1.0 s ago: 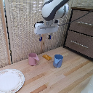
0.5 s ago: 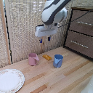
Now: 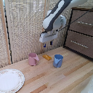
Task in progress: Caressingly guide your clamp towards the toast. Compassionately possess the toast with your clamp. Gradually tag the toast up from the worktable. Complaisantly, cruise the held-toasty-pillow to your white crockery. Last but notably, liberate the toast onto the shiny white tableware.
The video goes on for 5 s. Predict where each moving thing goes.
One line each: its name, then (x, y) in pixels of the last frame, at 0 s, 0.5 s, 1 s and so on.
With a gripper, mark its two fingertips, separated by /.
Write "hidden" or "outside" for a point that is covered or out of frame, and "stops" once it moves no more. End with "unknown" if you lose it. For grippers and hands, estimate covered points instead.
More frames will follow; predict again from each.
golden-brown toast: (47, 57) (47, 57) (47, 57) (47, 57) (47, 56) (48, 54) (48, 47) (46, 42) (38, 43) (29, 45) (22, 52)
gripper: (51, 45)/(45, 47) (51, 48)/(46, 50) (50, 52)/(45, 54) (51, 55)/(45, 57) (51, 57)/(46, 59) (51, 54)/(47, 55) (52, 46)/(48, 47) (49, 41)/(44, 41) (41, 41)/(36, 41) (31, 43)/(25, 44) (20, 50)/(13, 51)

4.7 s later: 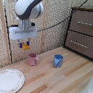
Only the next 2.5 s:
golden-brown toast: (25, 46) (20, 56) (14, 66) (9, 76) (11, 77) (12, 78)
gripper: (26, 45)/(20, 46) (18, 54)/(10, 56) (13, 69)/(5, 71) (9, 78)/(1, 80) (10, 81)/(2, 83) (15, 77)/(4, 80)

